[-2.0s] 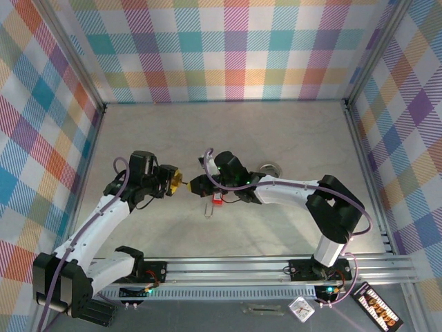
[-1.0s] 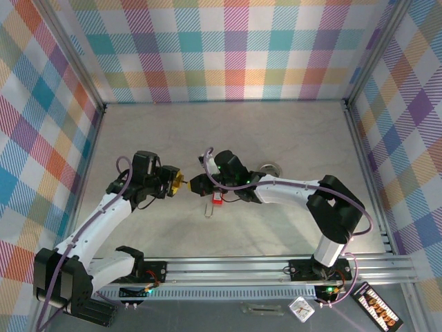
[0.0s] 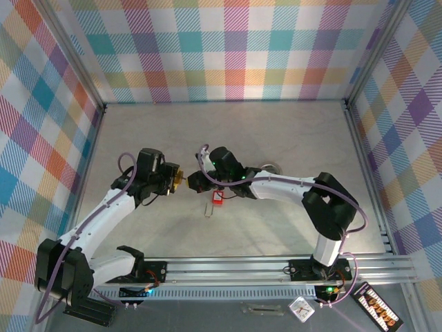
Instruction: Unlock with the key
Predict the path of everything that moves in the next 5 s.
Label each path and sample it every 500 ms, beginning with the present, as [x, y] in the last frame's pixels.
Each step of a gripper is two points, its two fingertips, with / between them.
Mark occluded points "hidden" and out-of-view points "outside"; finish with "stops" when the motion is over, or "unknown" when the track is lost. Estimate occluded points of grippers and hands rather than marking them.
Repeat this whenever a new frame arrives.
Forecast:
brass padlock: [176, 177] [178, 175] [181, 172] [180, 171] hidden hidden hidden [180, 160] hidden hidden hidden
small metal key: [186, 179] [188, 178] [189, 176] [187, 181] [185, 180] [183, 178] [183, 177] [187, 174] [196, 174] [197, 174] [199, 177]
robot's left gripper: [177, 181]/[179, 171] [180, 181]/[182, 171] [182, 174]/[184, 164] [179, 179]/[184, 170] [177, 177]/[183, 169] [175, 172]/[181, 164] [172, 172]/[180, 165] [175, 168]/[182, 161] [187, 169]/[194, 161] [188, 170]/[195, 162] [191, 174]/[197, 166]
robot's right gripper: [186, 183]/[187, 183] [188, 183]/[188, 183] [189, 180]/[189, 180] [188, 187]/[188, 187] [186, 186]/[187, 186] [185, 181]/[185, 181] [183, 182]/[184, 182] [186, 178]/[186, 178] [196, 179]/[197, 179] [198, 179]/[198, 179] [199, 183]/[200, 183]

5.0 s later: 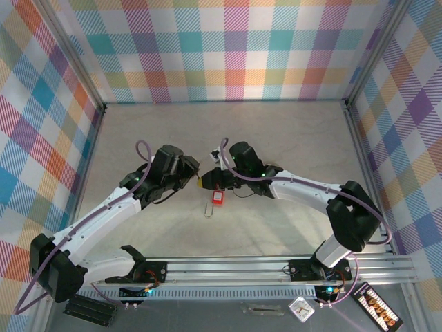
brass padlock: hidden hidden [200, 167] [199, 166] [199, 165] [198, 164] [195, 157] [196, 159] [197, 160] stops
small metal key: [198, 177] [203, 176] [208, 176] [206, 177] [207, 176] [206, 176] [208, 177] [207, 178] [205, 177] stops
robot's left gripper: [190, 174]/[197, 166] [198, 174]/[204, 166] [200, 173]/[206, 165] [200, 171]/[205, 163] [198, 172]/[204, 164] [197, 171]/[203, 163] [191, 167]/[198, 160] [194, 165]/[201, 158] stops
robot's right gripper: [199, 183]/[200, 183] [208, 183]/[208, 183] [210, 182]/[210, 182] [209, 180]/[210, 180] [208, 181]/[208, 181] [207, 181]/[207, 181] [208, 181]/[208, 181] [207, 185]/[208, 185] [205, 184]/[205, 184] stops

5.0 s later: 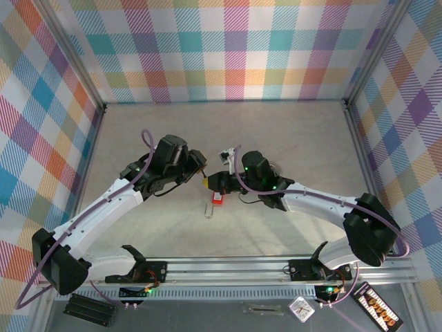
brass padlock: [198, 162] [198, 162] [200, 163] [201, 163] [202, 161] [202, 161] [204, 161] [205, 160] [207, 163] [208, 161] [209, 158]
small metal key: [204, 175] [204, 175] [206, 176] [207, 175] [207, 173] [207, 171] [208, 172] [210, 170] [211, 172] [212, 171] [215, 166]
robot's left gripper: [196, 168]/[203, 160] [196, 168]/[203, 160] [196, 169]/[203, 161] [199, 170]/[206, 163] [199, 168]/[206, 161] [199, 165]/[206, 158] [200, 167]/[207, 160] [203, 166]/[209, 159] [205, 171]/[212, 165] [206, 171]/[213, 165] [207, 163]/[213, 157]
robot's right gripper: [204, 182]/[204, 182] [204, 181]/[205, 181] [205, 181]/[206, 181] [207, 182]/[207, 182] [207, 179]/[207, 179] [207, 176]/[208, 176] [206, 179]/[206, 179] [210, 176]/[211, 176] [211, 177]/[211, 177] [212, 176]/[212, 176] [212, 169]/[212, 170]

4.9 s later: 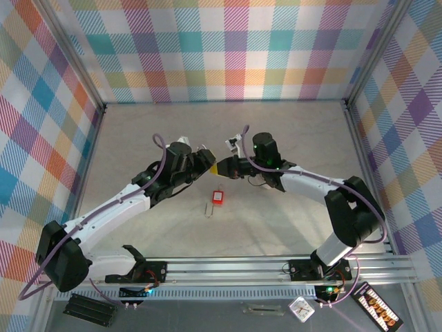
brass padlock: [207, 155] [214, 166] [220, 176] [225, 184] [227, 187] [236, 186] [243, 187] [247, 196] [249, 202] [246, 199] [245, 195]
small metal key: [213, 165] [219, 168] [225, 172] [228, 175] [230, 179] [238, 178] [246, 178] [250, 187] [252, 193] [248, 191] [247, 189]
robot's left gripper: [207, 164]/[214, 158] [203, 169]/[212, 165] [215, 184]/[224, 186] [221, 186]/[230, 188] [222, 186]/[231, 189] [223, 188]/[231, 191] [211, 181]/[229, 186] [208, 183]/[226, 187] [205, 182]/[223, 185] [208, 189]/[225, 192] [218, 192]/[233, 195]
robot's right gripper: [212, 170]/[212, 170] [224, 165]/[235, 166] [231, 161]/[242, 163] [225, 171]/[233, 173] [228, 174]/[228, 174] [229, 176]/[229, 176] [241, 170]/[242, 170] [247, 181]/[247, 181] [251, 194]/[251, 194] [245, 186]/[246, 186] [246, 182]/[247, 182]

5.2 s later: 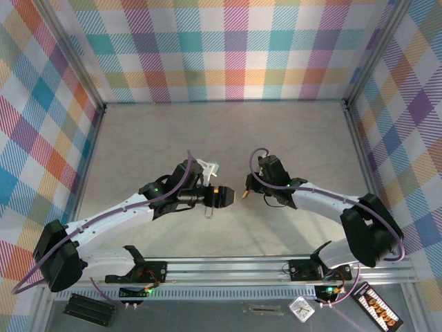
brass padlock: [245, 194] [252, 199] [257, 203] [262, 207] stops
small metal key: [248, 189] hidden hidden hidden hidden hidden hidden hidden [264, 199] hidden hidden
robot's left gripper: [219, 192]/[234, 196] [224, 202]/[238, 206] [232, 206]/[246, 211] [240, 208]/[254, 213] [241, 212]/[256, 217] [246, 223]/[255, 226] [248, 215]/[256, 217] [247, 204]/[255, 206] [247, 204]/[257, 205] [246, 213]/[256, 219] [244, 216]/[256, 224]
robot's right gripper: [248, 180]/[248, 180] [256, 186]/[256, 186] [262, 195]/[263, 195] [267, 201]/[271, 203] [272, 206]/[279, 212] [280, 202]/[288, 208] [278, 210]/[282, 213] [272, 213]/[275, 215] [271, 212]/[277, 216] [267, 203]/[275, 207] [257, 200]/[270, 205]

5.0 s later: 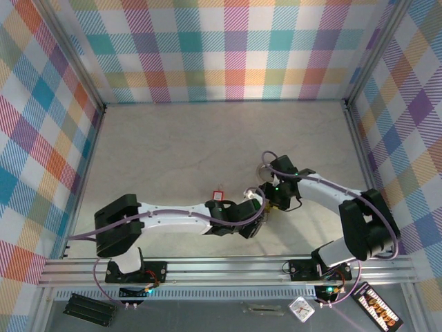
brass padlock: [264, 210] [262, 210] [263, 199] [261, 183] [257, 185] [254, 191] [247, 203] [242, 211] [242, 212] [242, 212] hidden
robot's left gripper: [243, 216]/[255, 224] [229, 203]/[245, 211] [220, 204]/[237, 211] [242, 203]/[256, 210] [239, 197]/[255, 202] [241, 191]/[256, 196] [230, 189]/[244, 195] [225, 188]/[244, 195] [215, 198]/[233, 204] [213, 196]/[231, 201] [208, 197]/[226, 202]
robot's right gripper: [257, 201]/[270, 205] [254, 206]/[268, 208] [256, 206]/[267, 207] [255, 171]/[265, 174] [252, 177]/[263, 180] [250, 181]/[260, 184] [253, 181]/[257, 182] [251, 192]/[264, 195] [250, 218]/[261, 221] [250, 220]/[257, 222] [255, 217]/[256, 217]

